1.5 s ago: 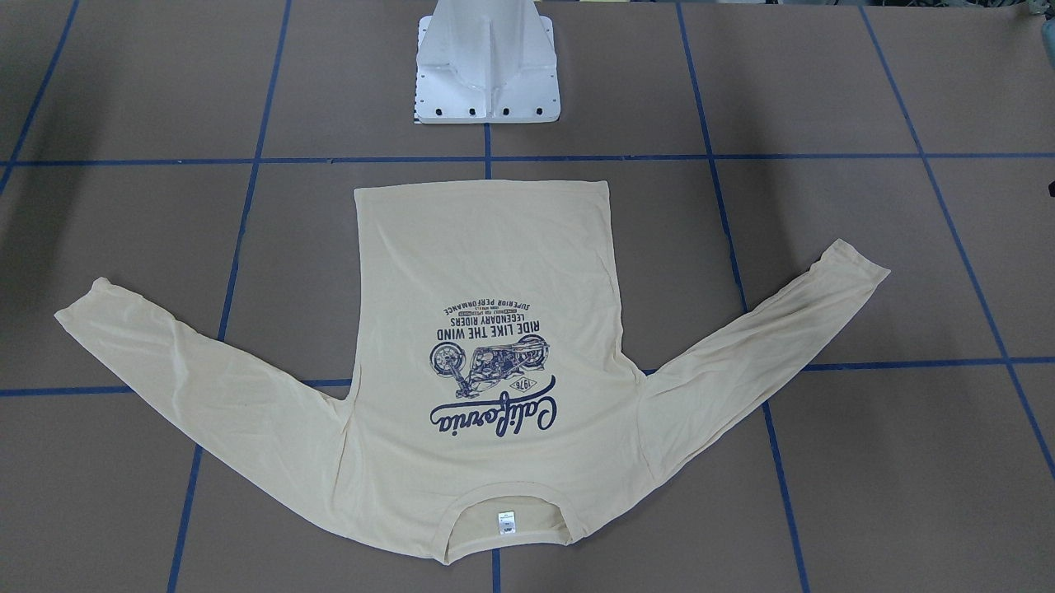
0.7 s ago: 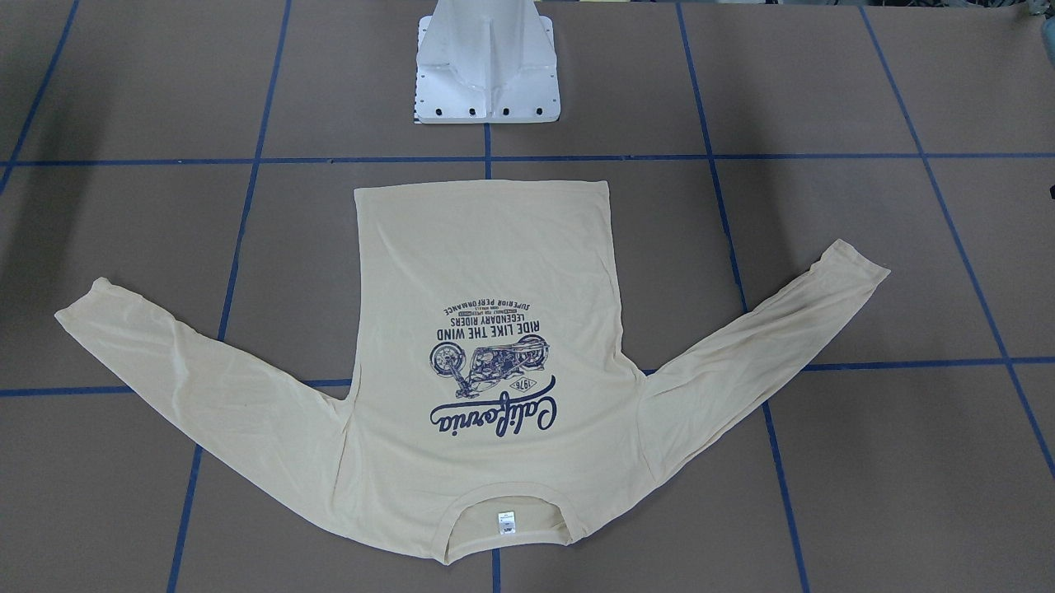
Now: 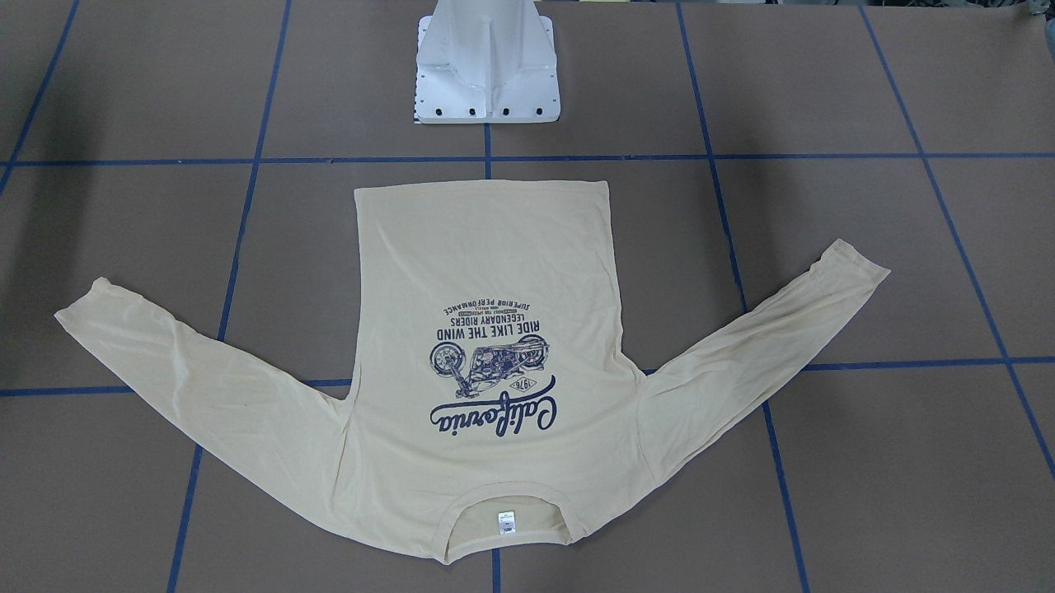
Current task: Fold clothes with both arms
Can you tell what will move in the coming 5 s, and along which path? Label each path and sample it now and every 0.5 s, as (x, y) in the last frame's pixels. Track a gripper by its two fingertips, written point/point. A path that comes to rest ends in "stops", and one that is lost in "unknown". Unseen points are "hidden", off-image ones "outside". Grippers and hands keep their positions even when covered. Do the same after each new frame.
robot's right gripper: outside outside outside (55, 283)/outside (75, 307)/(13, 321) (84, 312)/(35, 323) (90, 313)/(45, 323) (84, 315)/(55, 321) (73, 317)/(66, 319) (80, 307)/(80, 307) (174, 310)/(173, 310)

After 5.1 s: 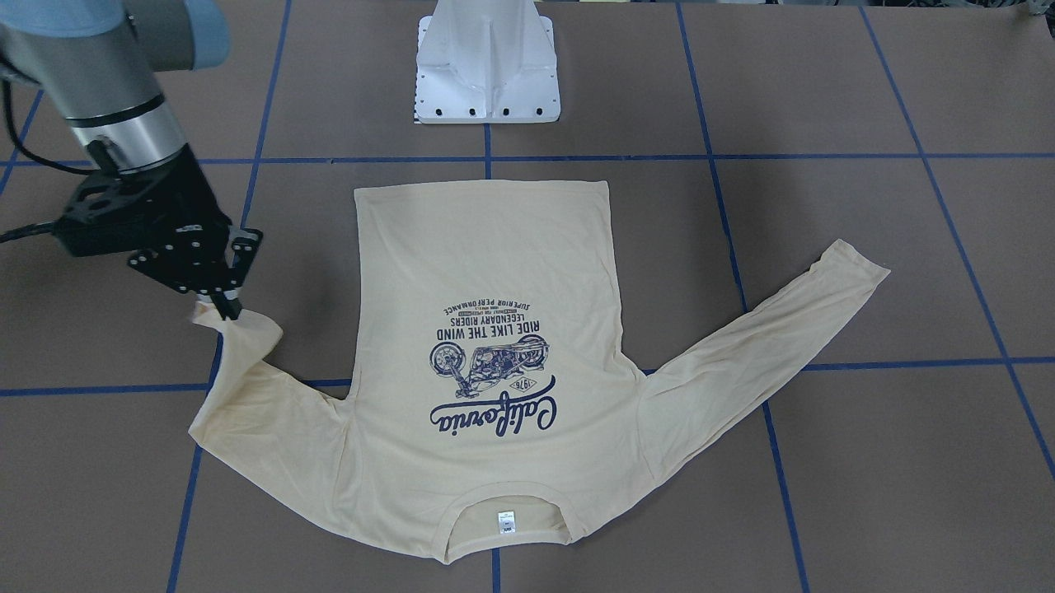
cream long-sleeve printed shirt: (498, 377) (511, 375) (523, 372) (533, 370) stops
robot's left gripper: outside outside outside outside outside outside outside/(1026, 238) (1011, 262)/(946, 237) (948, 261)/(889, 241) (915, 266)/(860, 249) (876, 264)/(832, 248)
robot's right gripper: (229, 316)/(228, 316) (429, 357)/(428, 357) (580, 375)/(580, 375) (648, 355)/(647, 354) (724, 338)/(668, 326) (695, 332)/(613, 314) (539, 323)/(458, 317) (275, 276)/(192, 288) (43, 252)/outside outside outside

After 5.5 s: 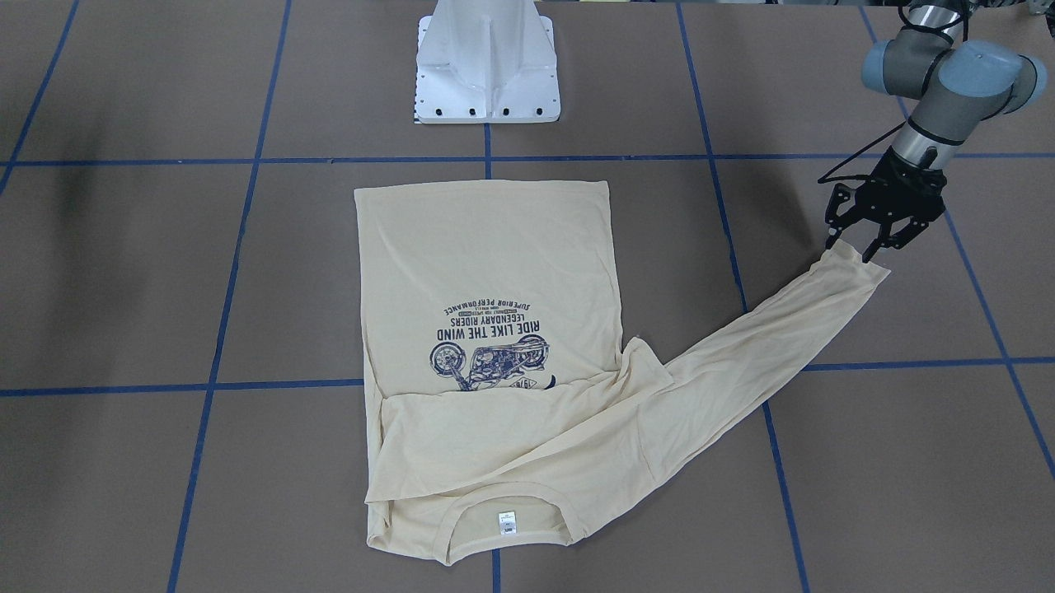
cream long-sleeve printed shirt: (536, 369) (536, 369) (536, 369) (536, 369) (531, 371) (516, 371) (506, 371) stops
robot's left gripper: (859, 260)/(825, 247) (853, 256)/(826, 246) (841, 253)/(840, 252) (831, 246)/(831, 246) (785, 261)/(785, 260) (662, 278)/(662, 278) (453, 334)/(453, 334) (383, 342)/(371, 343) (414, 336)/(350, 335) (533, 302)/(470, 291) (657, 226)/(598, 208)
robot's right gripper: outside outside outside outside outside outside outside outside outside (29, 228)/outside (197, 230)/(134, 243)

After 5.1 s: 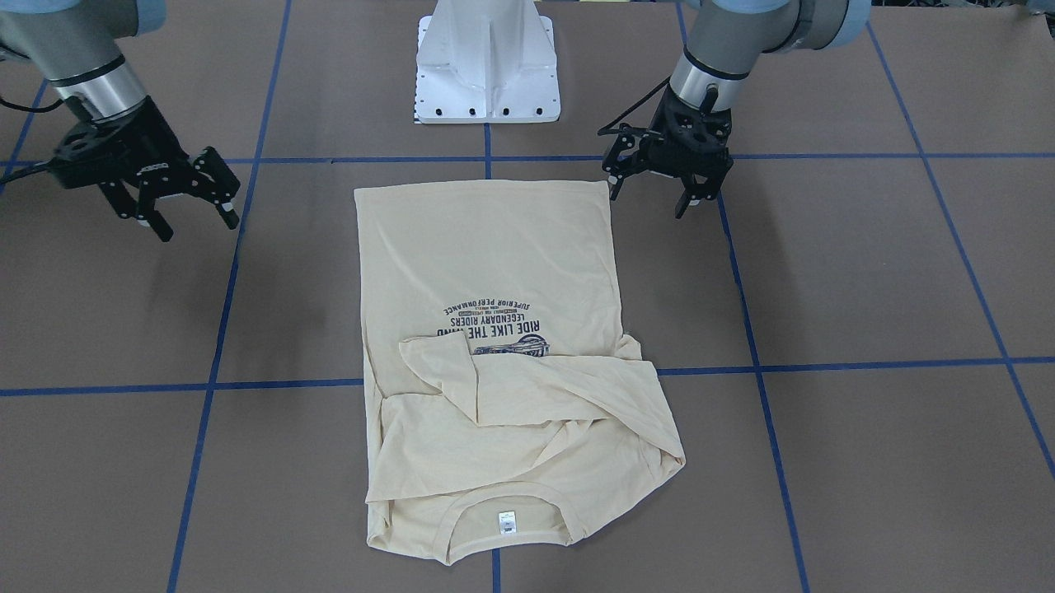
robot's left gripper: (672, 217)/(613, 199) (659, 192)/(604, 184) (631, 175)/(583, 173) (618, 183)/(588, 183) (613, 185)/(592, 185) (615, 186)/(594, 187) (615, 188)/(596, 189) (609, 185)/(595, 185) (600, 182)/(597, 182) (596, 179)/(596, 179) (594, 175)/(593, 175)
robot's right gripper: (233, 227)/(171, 239) (291, 209)/(228, 211) (334, 190)/(276, 191) (341, 186)/(283, 188) (342, 186)/(284, 188) (343, 185)/(285, 187) (344, 185)/(285, 187) (343, 185)/(285, 187) (345, 184)/(287, 186) (351, 190)/(295, 192) (365, 196)/(317, 197)

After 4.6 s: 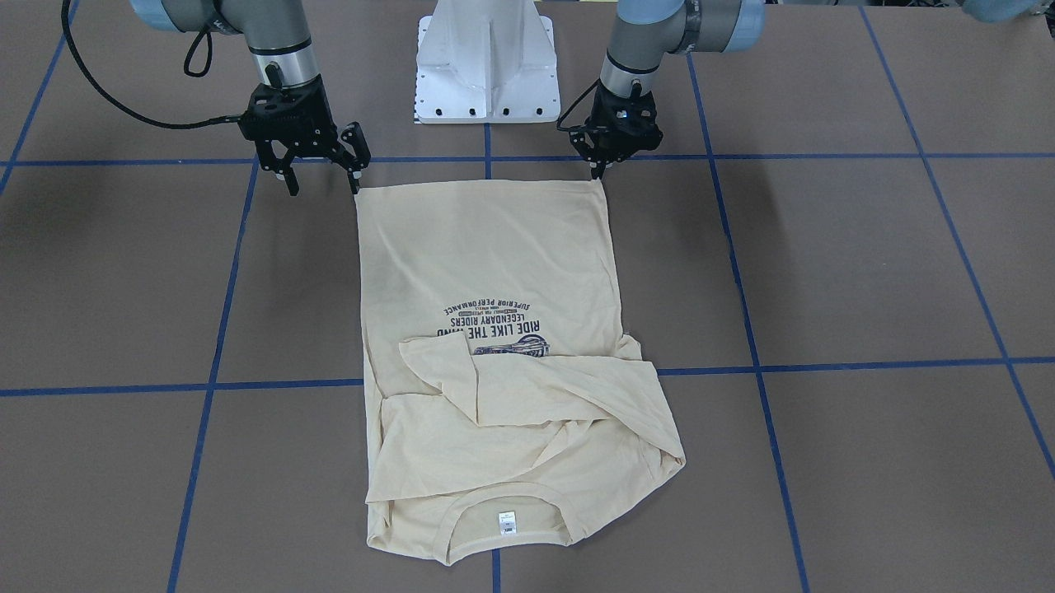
cream long-sleeve printed shirt: (501, 371) (501, 371) (501, 370) (501, 369) (501, 369) (501, 368) (498, 338) (489, 244) (490, 241) (495, 276) (498, 296)
robot's left gripper: (595, 178)/(595, 178) (594, 175)/(593, 175) (590, 169)/(590, 168) (590, 167)/(590, 167) (590, 167)/(589, 167) (589, 167)/(589, 167) (587, 139)/(586, 139) (594, 21)/(593, 21) (591, 53)/(590, 53) (613, 159)/(613, 159) (645, 198)/(645, 197)
robot's right gripper: (355, 193)/(299, 194) (362, 197)/(324, 198) (368, 192)/(341, 193) (369, 193)/(346, 193) (370, 195)/(353, 195) (369, 196)/(369, 196) (359, 162)/(358, 162) (341, 54)/(341, 54) (360, 94)/(359, 94) (368, 193)/(368, 193) (356, 223)/(355, 223)

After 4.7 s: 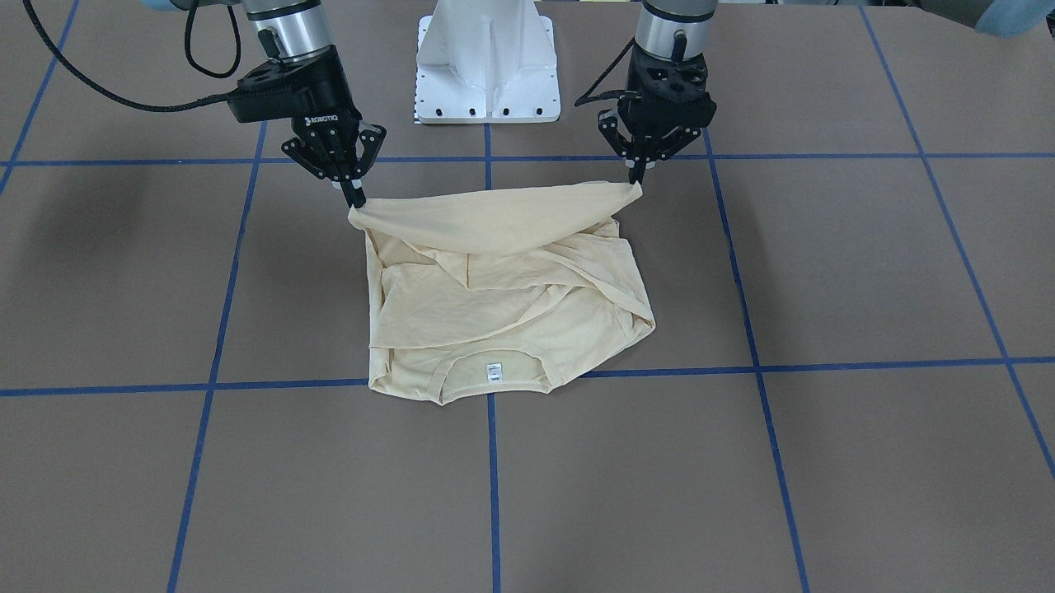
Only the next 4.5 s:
robot's left gripper: (634, 182)/(634, 182) (640, 230)/(640, 230) (645, 312)/(644, 312) (656, 329)/(650, 328) (683, 310)/(622, 298) (673, 281)/(614, 268) (630, 244)/(581, 233) (624, 238)/(585, 229) (613, 233)/(589, 227) (597, 225)/(596, 224)
robot's right gripper: (359, 207)/(358, 207) (360, 258)/(359, 258) (359, 326)/(359, 326) (345, 347)/(337, 347) (363, 337)/(305, 337) (360, 330)/(296, 331) stops

